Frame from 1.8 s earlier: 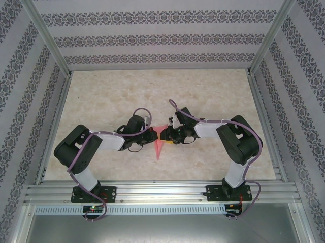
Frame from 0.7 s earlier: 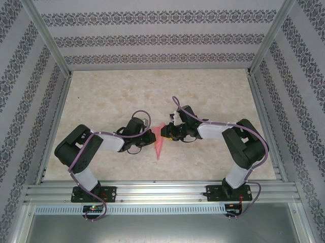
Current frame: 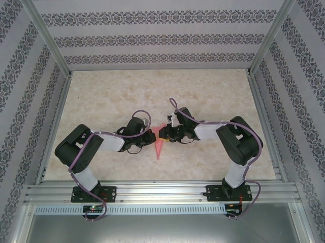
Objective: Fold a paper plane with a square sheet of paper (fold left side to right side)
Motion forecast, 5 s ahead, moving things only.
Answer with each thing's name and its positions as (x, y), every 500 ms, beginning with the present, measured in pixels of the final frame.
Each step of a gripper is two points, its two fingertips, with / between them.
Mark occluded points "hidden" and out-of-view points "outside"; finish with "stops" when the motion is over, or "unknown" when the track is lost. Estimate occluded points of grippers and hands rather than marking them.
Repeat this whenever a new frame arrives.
robot's left gripper: (155, 139)/(155, 138) (155, 138)/(155, 138) (155, 138)/(155, 137) (149, 133)/(153, 131) (155, 147)/(158, 146) (160, 151)/(163, 151) (159, 152)/(162, 152) stops

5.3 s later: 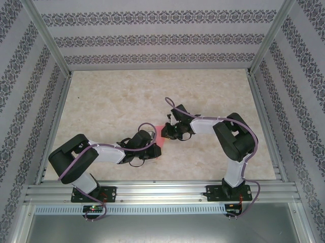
robot's left gripper: (159, 154)/(161, 154) (159, 154)/(161, 154) (159, 154)/(161, 154) (160, 154)/(161, 153) (160, 153)/(162, 153) (160, 151)/(162, 150) (163, 148)/(165, 148) (161, 151)/(163, 151) (162, 155)/(164, 155) (161, 159)/(163, 159) (158, 165)/(159, 166)
robot's right gripper: (162, 136)/(163, 137) (164, 130)/(166, 130) (167, 123)/(169, 124) (168, 122)/(170, 123) (160, 134)/(162, 135) stops

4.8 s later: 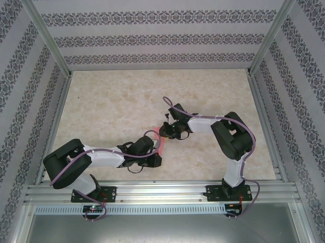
pink paper plane: (160, 139) (160, 139) (161, 139) (163, 139) (164, 137) (164, 136) (164, 136) (166, 136) (172, 126) (174, 119) (175, 113)
robot's left gripper: (159, 163)/(161, 164) (154, 155)/(156, 154) (134, 133)/(141, 131) (133, 135)/(140, 133) (132, 135)/(140, 133) (125, 137)/(139, 134) (123, 137)/(137, 133) (122, 138)/(137, 134) (120, 139)/(137, 134) stops
robot's right gripper: (160, 136)/(162, 136) (162, 131)/(166, 132) (163, 129)/(172, 131) (168, 138)/(168, 138) (178, 134)/(183, 134) (161, 145)/(169, 143) (159, 145)/(168, 141) (165, 144)/(169, 142) (172, 134)/(172, 134) (176, 119)/(177, 119) (175, 120)/(178, 119)

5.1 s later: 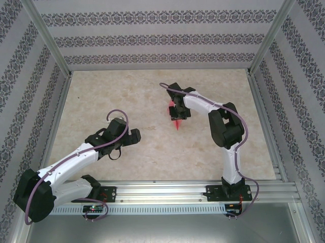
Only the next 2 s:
robot's left gripper: (119, 139)/(136, 135) (101, 123)/(119, 116) (83, 120)/(102, 115) (89, 117)/(108, 115) (97, 110)/(114, 111)
robot's right gripper: (175, 119)/(179, 119) (188, 101)/(199, 101) (215, 111)/(233, 114) (214, 106)/(231, 107) (216, 106)/(233, 107)

